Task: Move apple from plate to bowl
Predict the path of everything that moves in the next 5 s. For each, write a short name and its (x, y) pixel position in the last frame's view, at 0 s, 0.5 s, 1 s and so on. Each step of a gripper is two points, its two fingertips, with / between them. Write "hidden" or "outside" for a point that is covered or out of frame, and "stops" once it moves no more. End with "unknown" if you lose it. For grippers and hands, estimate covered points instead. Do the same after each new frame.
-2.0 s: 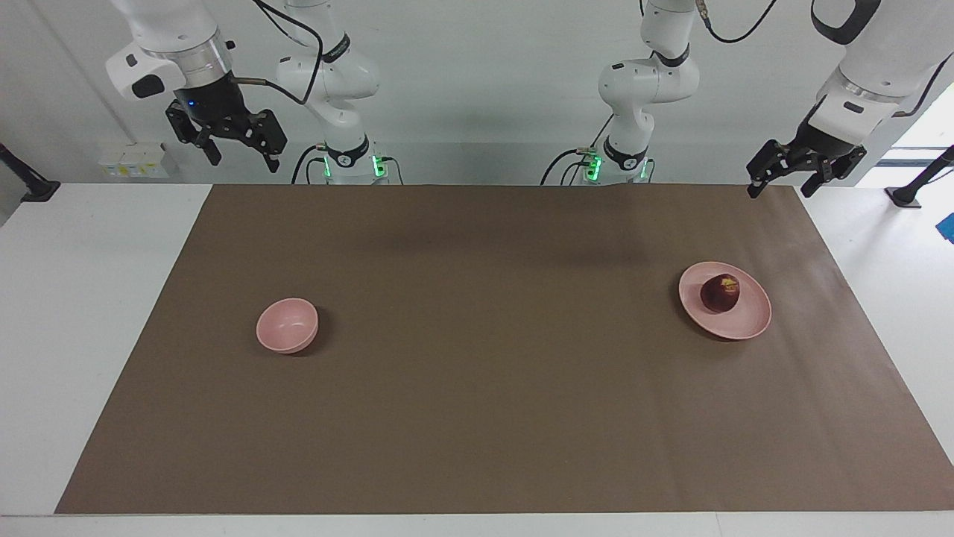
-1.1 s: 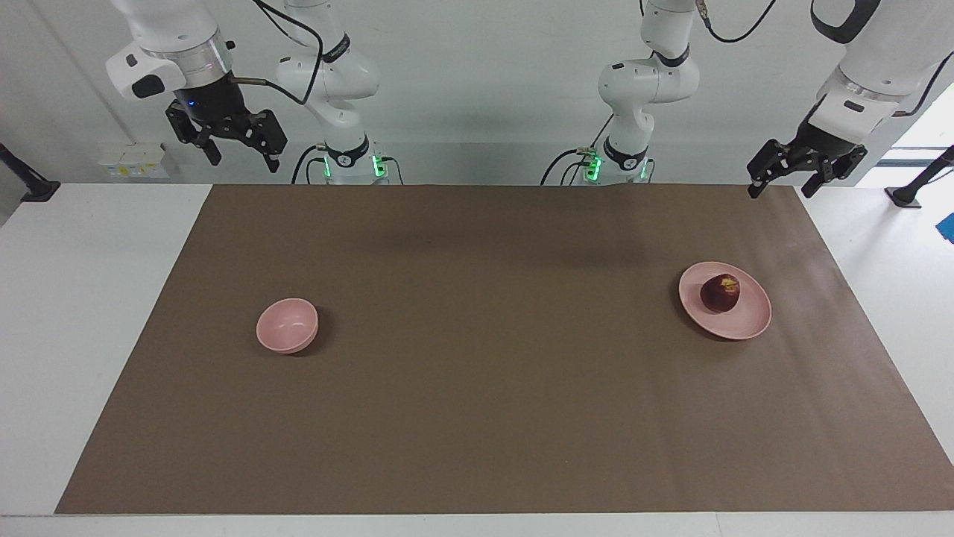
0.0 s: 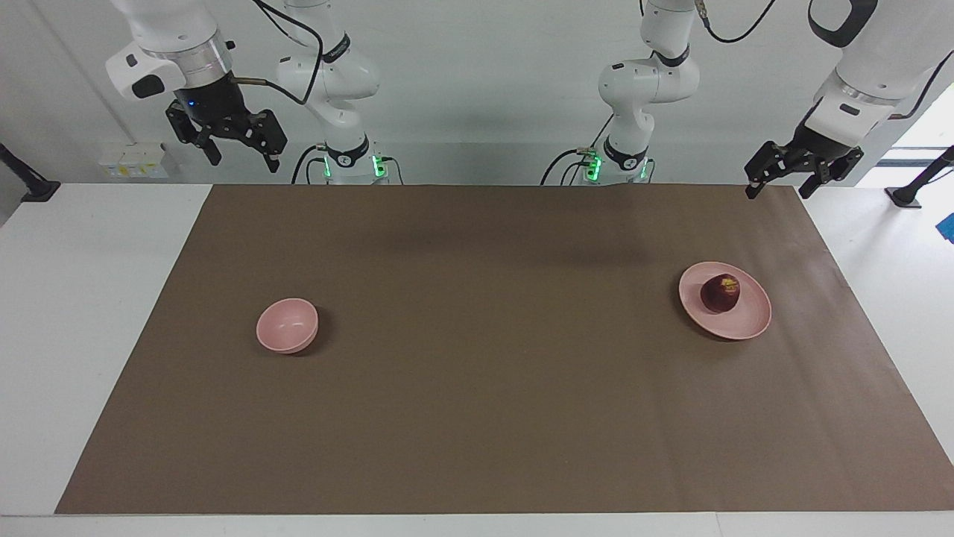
red apple: (720, 292) (720, 292) (720, 292) (720, 292) (720, 292) (721, 293) (723, 295) (725, 295) (721, 285) (693, 271) (668, 263)
robot's left gripper: (752, 196)/(802, 195) (741, 232)/(790, 234) (730, 256)/(775, 259) (718, 283)/(760, 286) (704, 299)/(744, 302) (704, 302)/(735, 304) (701, 305)/(730, 306) (709, 309)/(737, 308) (707, 295)/(733, 291) (675, 276)/(700, 270) (651, 275)/(673, 263)

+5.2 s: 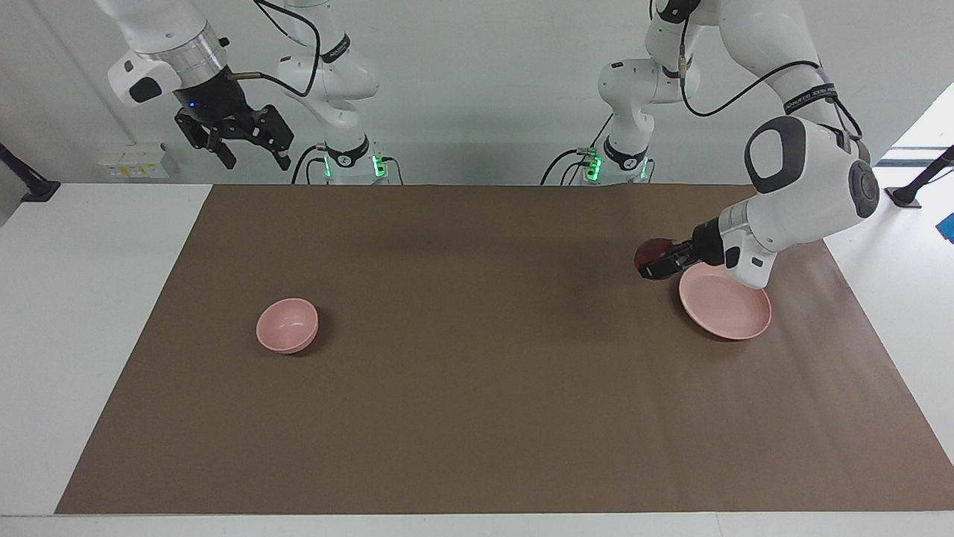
red apple: (656, 260) (599, 244) (537, 227) (480, 194) (428, 157) (394, 143) (382, 145) (376, 141) stops
robot's left gripper: (640, 273)/(660, 259) (589, 261)/(605, 243) (528, 249)/(539, 226) (468, 218)/(477, 191) (415, 172)/(422, 143) (380, 164)/(385, 134) (369, 167)/(370, 136) (362, 161)/(364, 130) stops
robot's right gripper: (235, 165)/(286, 166) (267, 173)/(307, 164) (304, 169)/(328, 148) (331, 159)/(339, 131) (351, 167)/(353, 141) (375, 168)/(379, 141) (378, 166)/(382, 139) stops

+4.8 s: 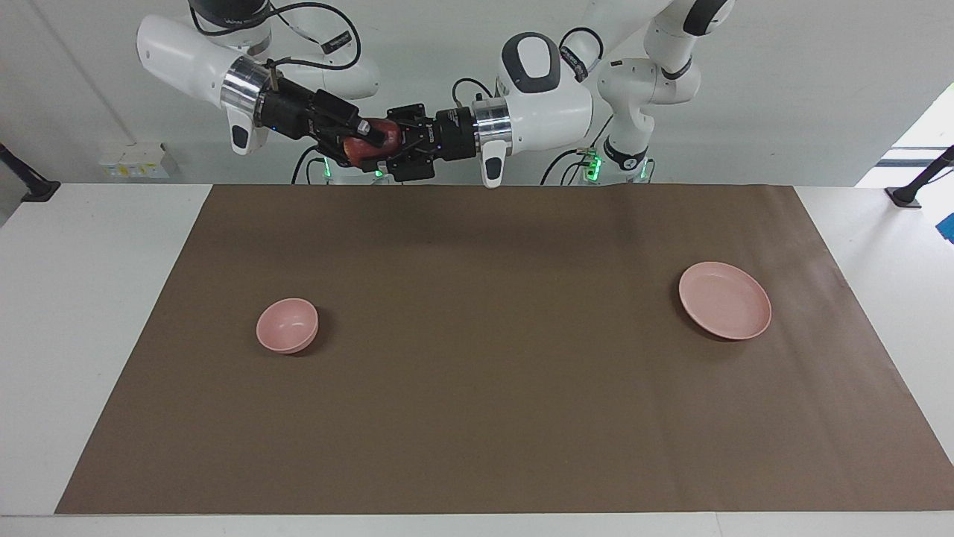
red apple: (371, 143) (371, 142) (328, 171) (281, 198) (238, 261) (234, 290) (264, 314) (270, 318) (274, 321) (281, 322) (284, 322)
robot's left gripper: (360, 163)/(359, 132) (364, 167)/(363, 128) (382, 189)/(376, 149) (433, 233)/(419, 193) (449, 244)/(438, 211) (454, 249)/(453, 221) (488, 258)/(501, 233) (540, 277)/(558, 253) (608, 292)/(630, 273) (666, 294)/(696, 281) (723, 271)/(763, 263)
robot's right gripper: (382, 165)/(386, 143) (382, 164)/(386, 144) (334, 185)/(346, 173) (268, 208)/(295, 211) (225, 267)/(256, 276) (221, 294)/(254, 305) (247, 315)/(279, 327) (254, 318)/(286, 331) (258, 321)/(289, 333) (267, 322)/(298, 334) (270, 320)/(301, 333)

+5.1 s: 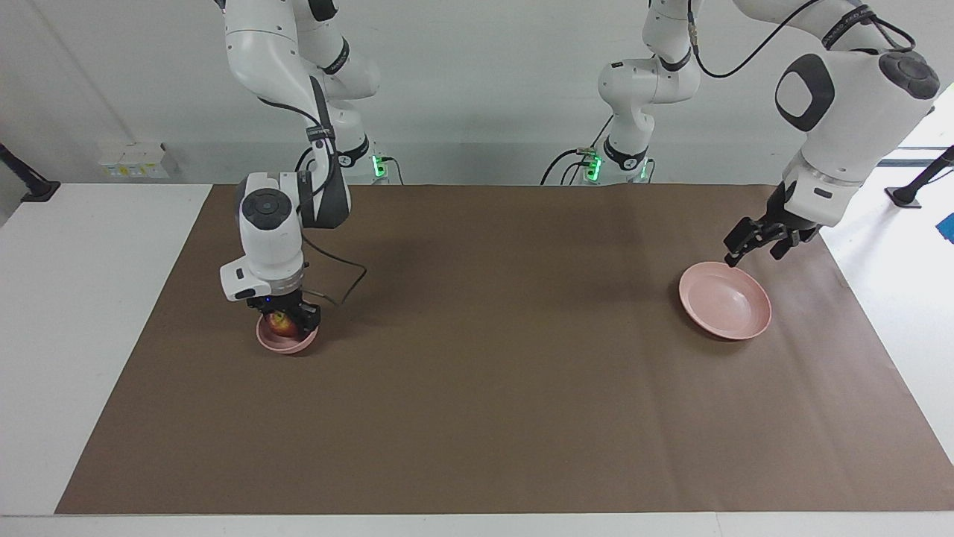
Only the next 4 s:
robot's left gripper: (731, 263)/(773, 256) (749, 215)/(796, 211) (749, 192)/(797, 189) (753, 192)/(804, 191) (751, 193)/(803, 193) (753, 192)/(804, 192) (748, 190)/(799, 192) (745, 183)/(798, 188) (749, 181)/(802, 186)
robot's right gripper: (270, 320)/(301, 333) (268, 319)/(302, 333) (268, 318)/(306, 334) (253, 303)/(294, 322) (245, 238)/(294, 246) (224, 185)/(279, 186) (217, 187)/(271, 187) (207, 169)/(262, 170) (204, 172)/(259, 173)

